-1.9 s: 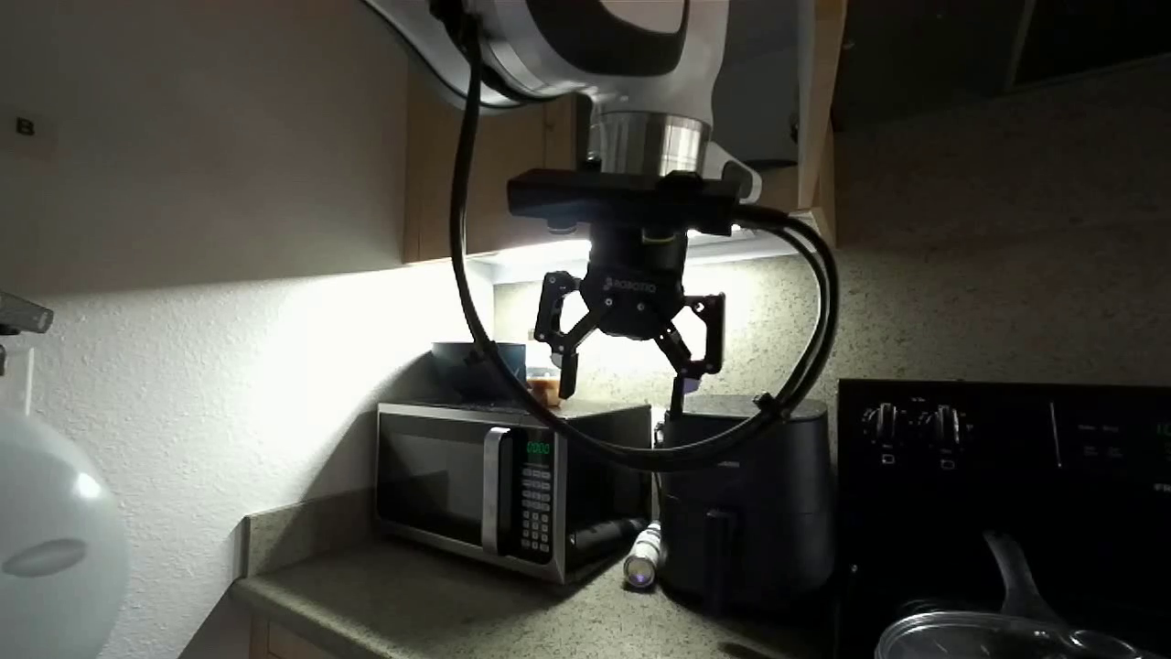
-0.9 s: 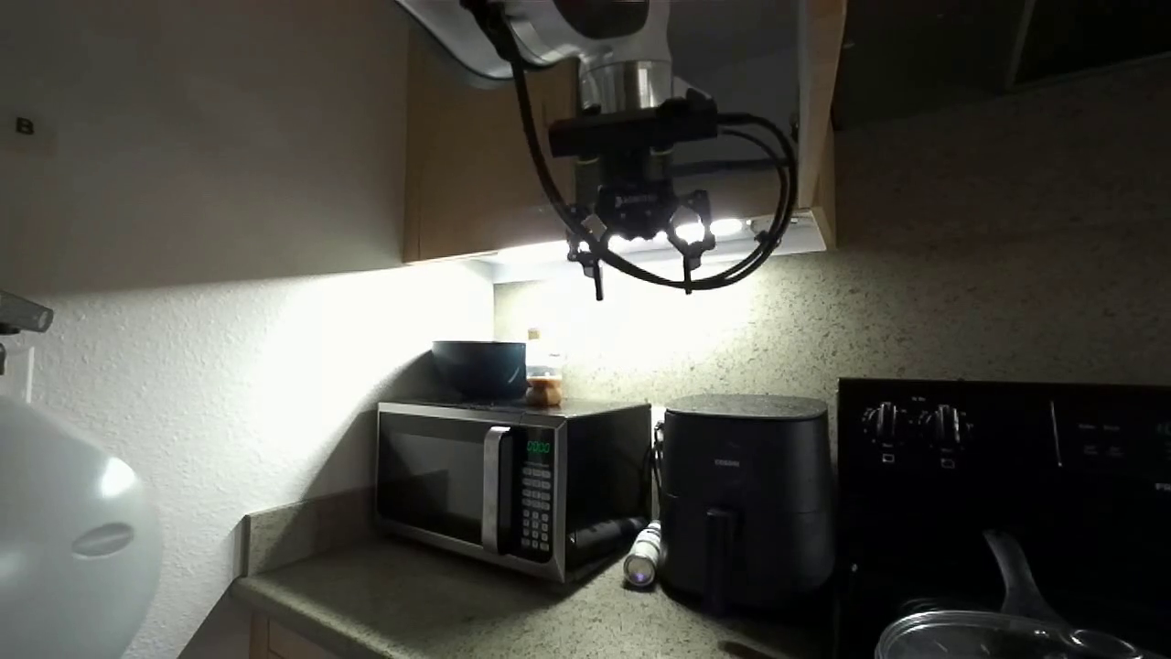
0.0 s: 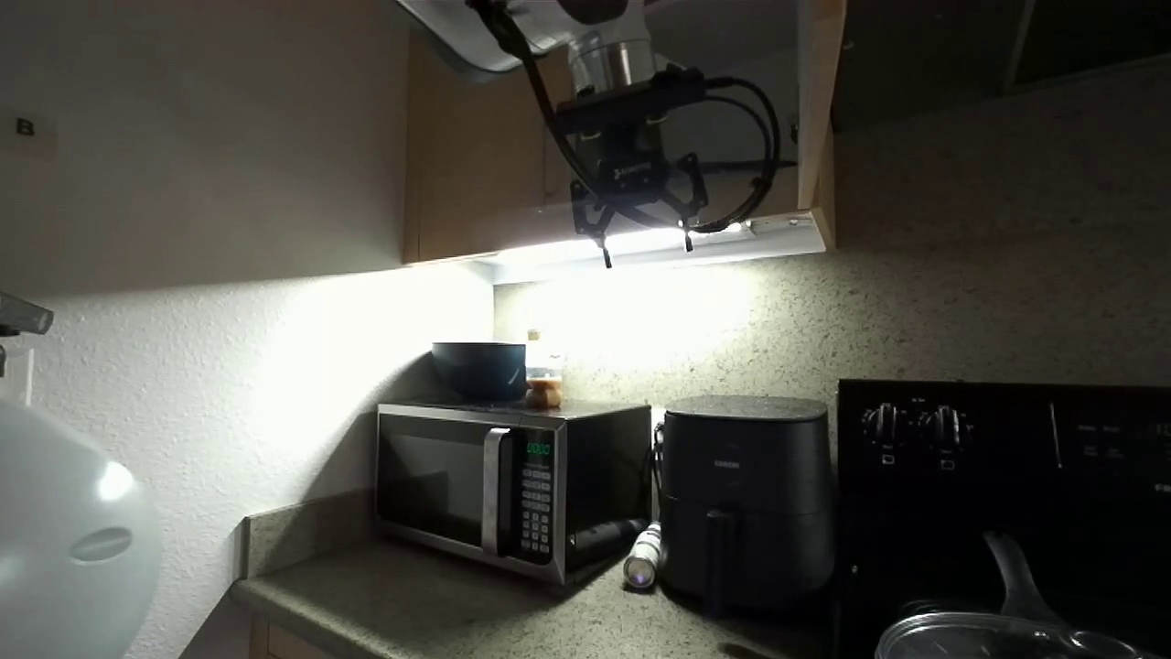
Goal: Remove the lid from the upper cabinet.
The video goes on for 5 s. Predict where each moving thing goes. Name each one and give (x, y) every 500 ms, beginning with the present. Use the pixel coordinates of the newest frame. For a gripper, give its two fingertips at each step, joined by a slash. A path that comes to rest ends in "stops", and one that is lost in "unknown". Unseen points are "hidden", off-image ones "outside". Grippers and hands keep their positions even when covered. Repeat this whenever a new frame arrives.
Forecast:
gripper: (686, 251)/(615, 266) (698, 138)/(633, 169) (696, 93)/(636, 128) (703, 91)/(646, 126) (703, 99)/(650, 130) (708, 105)/(655, 136) (703, 131)/(645, 157) (712, 129)/(654, 157) (750, 98)/(697, 142) (733, 118)/(683, 157) (721, 155)/(676, 185)

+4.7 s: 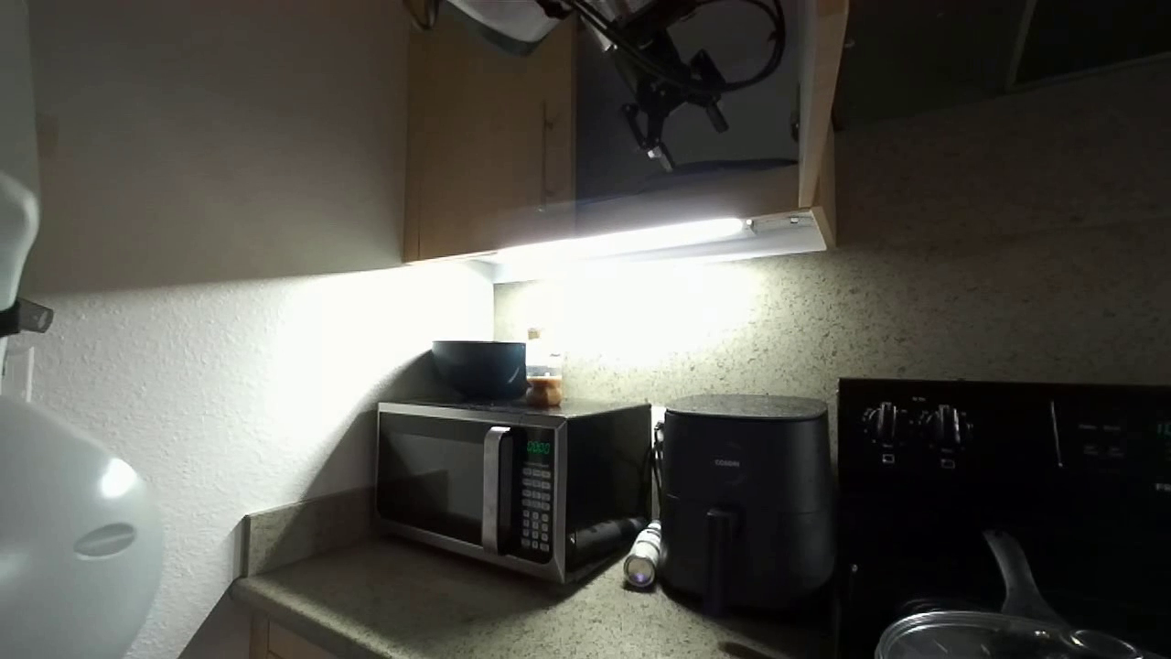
glass lid with dark rim: (721, 181) (721, 181) (721, 181) (721, 181) (721, 181) (721, 181) (719, 171) (711, 153) (709, 136) (713, 124) (716, 113)
gripper: (723, 133)/(676, 169) (723, 161)/(680, 190) (723, 150)/(691, 180) (722, 150)/(691, 181) (698, 159)/(671, 188) (693, 165)/(677, 183) (685, 152)/(680, 158) (671, 115)/(666, 119) (671, 98)/(665, 102) (686, 62)/(681, 67) (684, 21)/(679, 27)

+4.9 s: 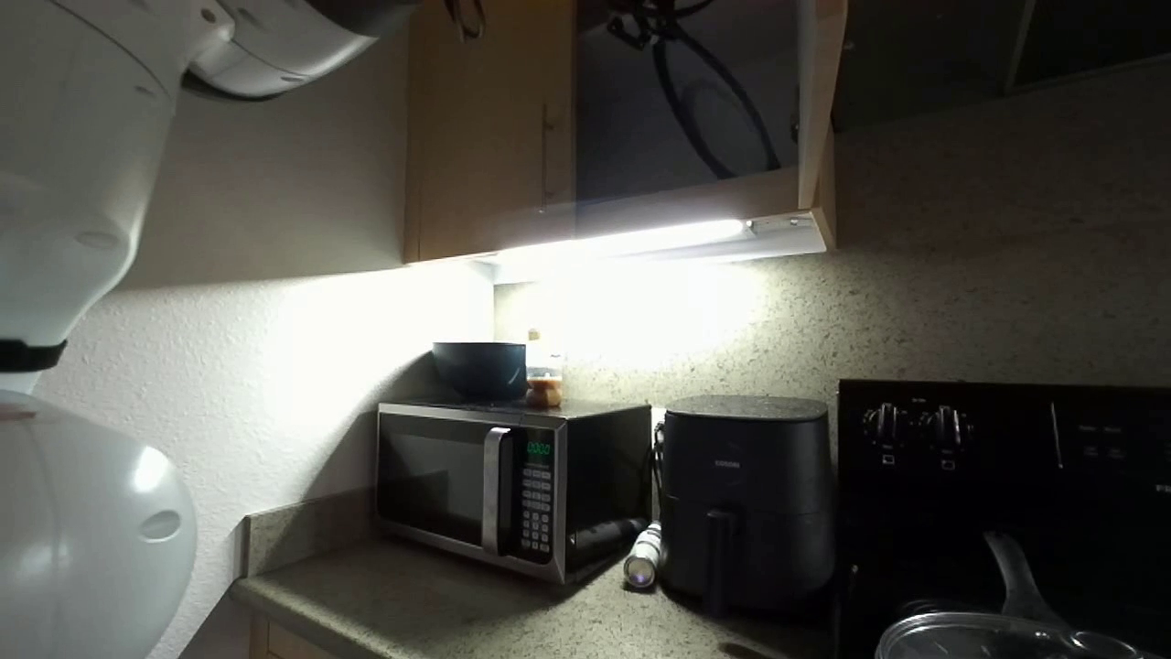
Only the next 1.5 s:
gripper: (684, 34)/(679, 40) (670, 32)/(664, 37) (673, 22)/(668, 28) outside/(678, 6)

